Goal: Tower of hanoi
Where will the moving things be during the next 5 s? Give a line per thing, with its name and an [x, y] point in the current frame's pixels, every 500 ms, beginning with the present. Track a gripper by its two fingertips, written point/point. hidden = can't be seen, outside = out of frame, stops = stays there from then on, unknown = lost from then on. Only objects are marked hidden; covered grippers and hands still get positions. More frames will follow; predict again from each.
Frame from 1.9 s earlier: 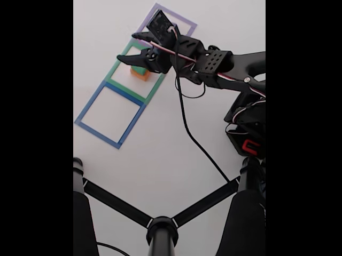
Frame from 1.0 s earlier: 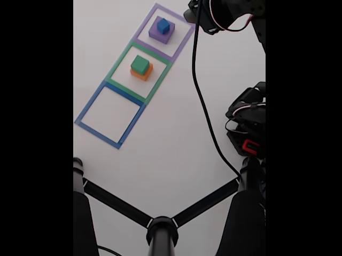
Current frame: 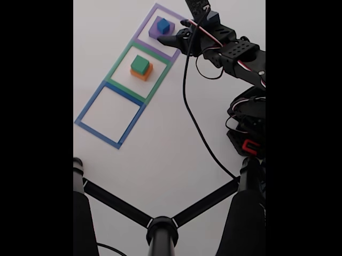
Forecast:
small blue cube: [164, 26] [164, 26] [164, 26] [164, 26] [165, 25] [163, 24] [169, 16] [170, 17] [166, 26] [159, 35] [150, 44]
black robot gripper: [158, 39]/[181, 22] [153, 38]/[176, 22] [152, 38]/[172, 23] [155, 34]/[171, 22] [158, 31]/[169, 22] [157, 29]/[169, 20] [162, 23]/[173, 13] [164, 26]/[175, 13] [161, 36]/[173, 22] [154, 44]/[165, 31] [144, 52]/[155, 39]

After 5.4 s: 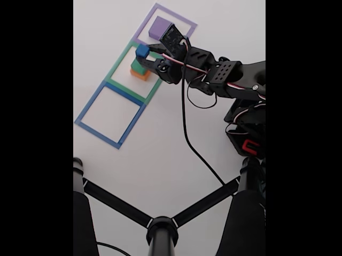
small blue cube: [143, 52] [142, 54] [141, 57] [141, 60] stops
black robot gripper: [137, 58]/[147, 46] [135, 60]/[146, 49] [135, 63]/[145, 52] [133, 67]/[144, 53] [129, 66]/[142, 48] [147, 39]/[158, 25] [170, 15]/[180, 5] [178, 15]/[194, 3] [164, 27]/[184, 13] [155, 38]/[185, 15] [154, 43]/[182, 21]

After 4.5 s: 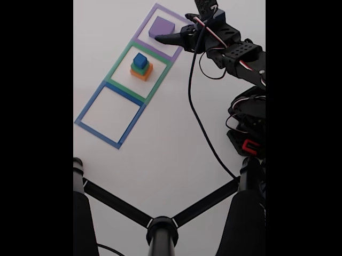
large purple block: [162, 30] [162, 30] [162, 30] [162, 30] [162, 30] [162, 30] [162, 30] [162, 29] [161, 26] [160, 24] [159, 22]
black robot gripper: [155, 38]/[185, 15] [154, 43]/[182, 21] [151, 42]/[178, 20] [149, 42]/[176, 20] [147, 42]/[174, 20] [147, 40]/[173, 20] [147, 38]/[172, 20] [149, 36]/[172, 20] [152, 34]/[172, 20] [151, 32]/[171, 19] [150, 30]/[170, 17]

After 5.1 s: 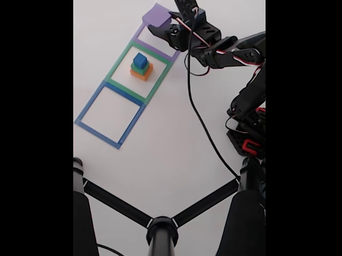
large purple block: [157, 18] [154, 1] [160, 7] [157, 46] [137, 86] [131, 106] [120, 112] [113, 113] stops
black robot gripper: [148, 26]/[169, 12] [144, 4]/[166, 0] [153, 17]/[172, 0] [151, 63]/[168, 25] [134, 100]/[144, 69] [130, 119]/[136, 93] [119, 125]/[124, 99] [113, 125]/[117, 100] [110, 128]/[114, 100] [109, 112]/[113, 87] [107, 81]/[112, 65]

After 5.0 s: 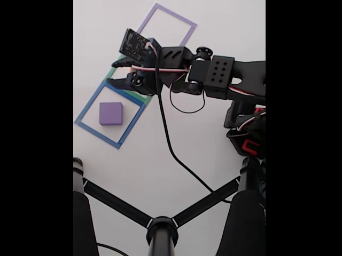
small blue cube: hidden [141, 61] [141, 61] [141, 61] [141, 61] [141, 61] [141, 61] [141, 61] [141, 60] [141, 59] [124, 45]
black robot gripper: [107, 81]/[112, 65] [165, 44]/[170, 34] [160, 51]/[176, 29] [143, 59]/[160, 35] [132, 66]/[149, 41] [128, 71]/[144, 46] [127, 75]/[142, 49] [129, 72]/[142, 51] [132, 65]/[141, 52] [134, 62]/[142, 52] [116, 50]/[125, 36]

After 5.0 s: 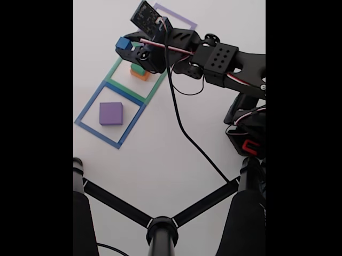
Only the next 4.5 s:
small blue cube: [124, 45] [146, 38] [154, 56] [137, 78] [118, 102] [115, 106] [110, 108] stops
black robot gripper: [116, 50]/[125, 36] [139, 47]/[149, 29] [146, 65]/[153, 46] [129, 87]/[134, 70] [112, 109]/[115, 94] [110, 111]/[113, 98] [104, 114]/[106, 101] [105, 117]/[107, 102] [106, 99]/[109, 85] [106, 81]/[111, 67]

